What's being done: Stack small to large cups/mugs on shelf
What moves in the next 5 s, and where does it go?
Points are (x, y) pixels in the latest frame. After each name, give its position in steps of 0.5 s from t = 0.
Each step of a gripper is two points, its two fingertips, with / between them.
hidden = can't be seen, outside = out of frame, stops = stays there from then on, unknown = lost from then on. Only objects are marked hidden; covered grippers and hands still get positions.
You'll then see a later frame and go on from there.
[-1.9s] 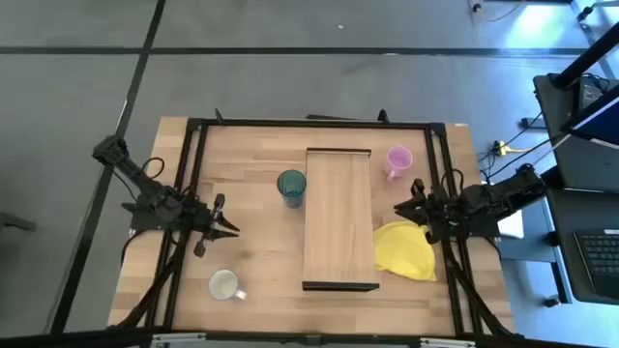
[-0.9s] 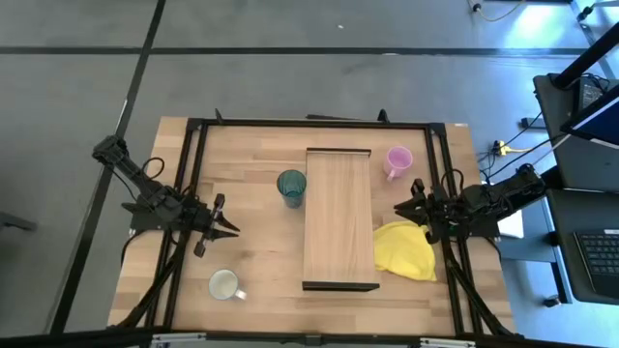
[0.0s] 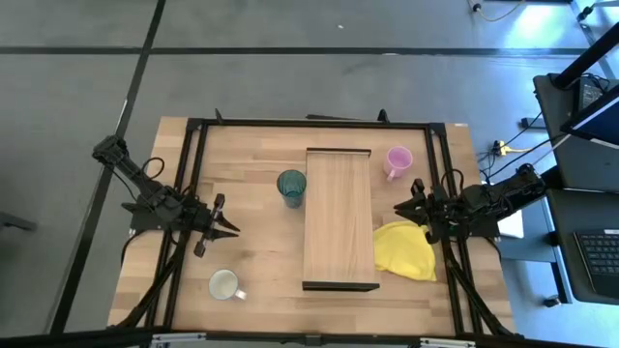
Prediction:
robot's left gripper: (241, 232)/(239, 236) (241, 232)/(239, 236) (241, 232)/(239, 236) (241, 232)/(239, 236) (241, 232)/(239, 236) (241, 232)/(239, 236) (241, 232)/(239, 236) (241, 232)/(239, 236) (235, 226)/(234, 228) (215, 202)/(211, 204) (218, 198)/(215, 200)

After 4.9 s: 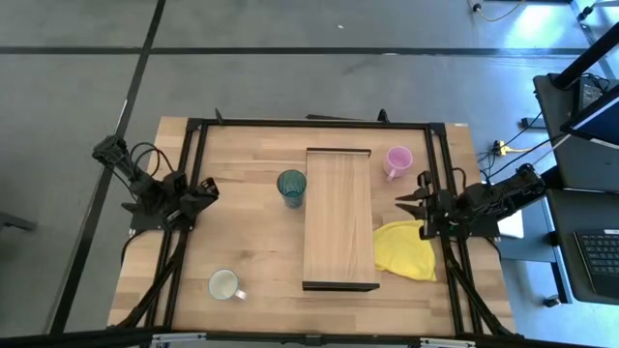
robot's left gripper: (218, 198)/(215, 200) (219, 199)/(216, 202) (220, 200)/(217, 203) (220, 197)/(218, 199) (220, 196)/(218, 199) (219, 195)/(217, 198) (218, 188)/(216, 190) (222, 181)/(221, 185) (245, 179)/(244, 184) (273, 168)/(272, 171) (283, 167)/(280, 174)

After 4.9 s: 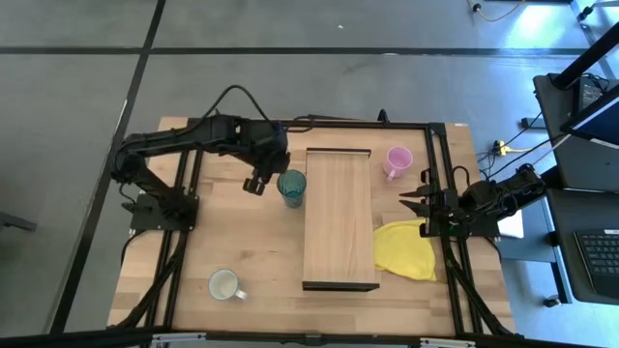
teal translucent tumbler: (291, 189) (291, 189) (291, 189) (291, 189) (291, 189) hidden hidden hidden (324, 165) (333, 162) (338, 158)
robot's left gripper: (281, 166)/(279, 171) (285, 181)/(281, 189) (286, 186)/(282, 195) (285, 190)/(281, 199) (288, 191)/(285, 200) (285, 192)/(283, 196) (280, 186)/(280, 187) (298, 175)/(298, 175) (313, 177)/(313, 177) (325, 174)/(325, 174) (330, 167)/(330, 167)
robot's right gripper: (400, 201)/(400, 195) (400, 201)/(400, 196) (400, 201)/(400, 196) (400, 201)/(400, 196) (400, 201)/(400, 196) (400, 201)/(400, 196) (400, 201)/(400, 196) (400, 201)/(400, 196) (399, 201)/(400, 195) (399, 200)/(400, 195) (433, 179)/(434, 173)

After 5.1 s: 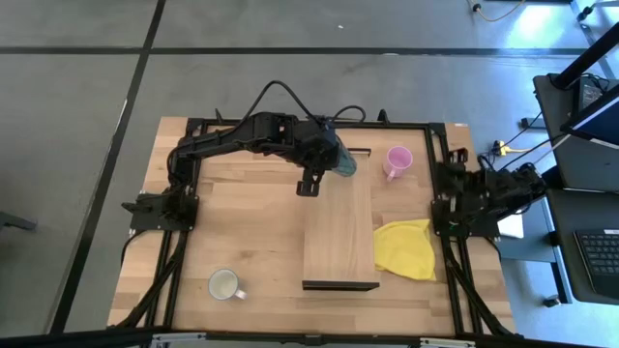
teal translucent tumbler: (339, 157) (338, 157) (338, 157) (337, 158) (336, 161) (334, 165) (334, 166) stops
robot's right gripper: (436, 167)/(437, 162) (412, 152)/(414, 147) (399, 158)/(400, 154) (387, 151)/(390, 147) (380, 144)/(383, 141) (371, 149)/(374, 145) (361, 161)/(363, 157) (357, 149)/(357, 149) (348, 156)/(348, 156) (344, 158)/(345, 158) (348, 161)/(348, 161)

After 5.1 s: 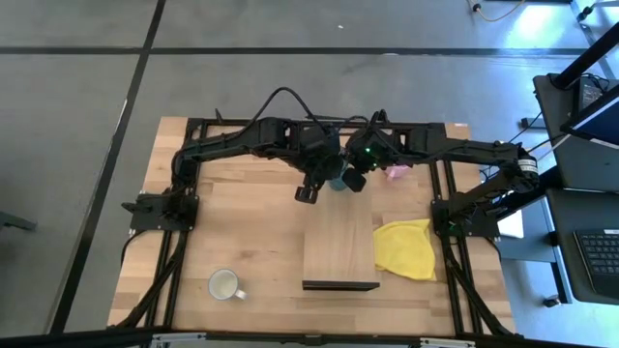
robot's left gripper: (332, 176)/(331, 179) (338, 172)/(337, 176) (327, 156)/(326, 161) (302, 150)/(303, 154) (303, 167)/(304, 171) (314, 170)/(315, 173) (318, 173)/(319, 176) (297, 170)/(298, 173) (246, 205)/(247, 209) (216, 240)/(216, 245) (215, 262)/(217, 269)
robot's right gripper: (348, 161)/(348, 161) (348, 163)/(348, 163) (353, 162)/(353, 162) (351, 159)/(352, 159) (359, 151)/(360, 150) (356, 154)/(356, 154) (357, 155)/(358, 154) (396, 148)/(397, 148) (427, 160)/(431, 158) (410, 181)/(419, 175) (406, 178)/(416, 173)

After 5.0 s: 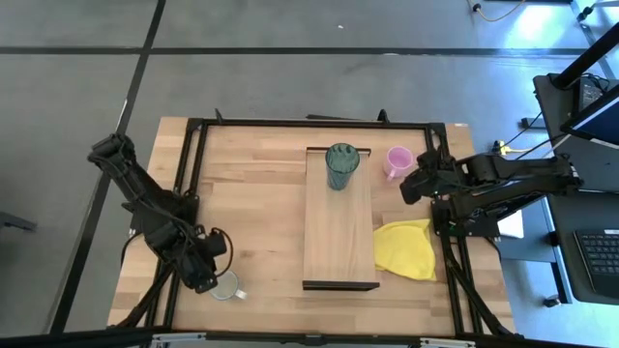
white mug: (225, 285) (228, 289) (224, 288) (225, 290) (225, 290) (225, 290) (225, 290) (222, 290) (223, 283) (242, 257) (260, 232)
robot's left gripper: (215, 262)/(217, 269) (217, 269)/(219, 276) (213, 260)/(215, 268) (215, 275)/(216, 282) (217, 270)/(218, 277) (220, 272)/(221, 280) (221, 274)/(223, 282) (221, 278)/(222, 281) (223, 272)/(223, 273) (230, 255)/(231, 256) (248, 223)/(249, 224)
robot's right gripper: (406, 178)/(416, 173) (407, 176)/(418, 170) (408, 175)/(418, 169) (408, 175)/(418, 169) (408, 175)/(419, 169) (410, 173)/(421, 168) (410, 173)/(421, 168) (411, 173)/(422, 168) (411, 172)/(422, 166) (415, 171)/(426, 167) (423, 163)/(435, 159)

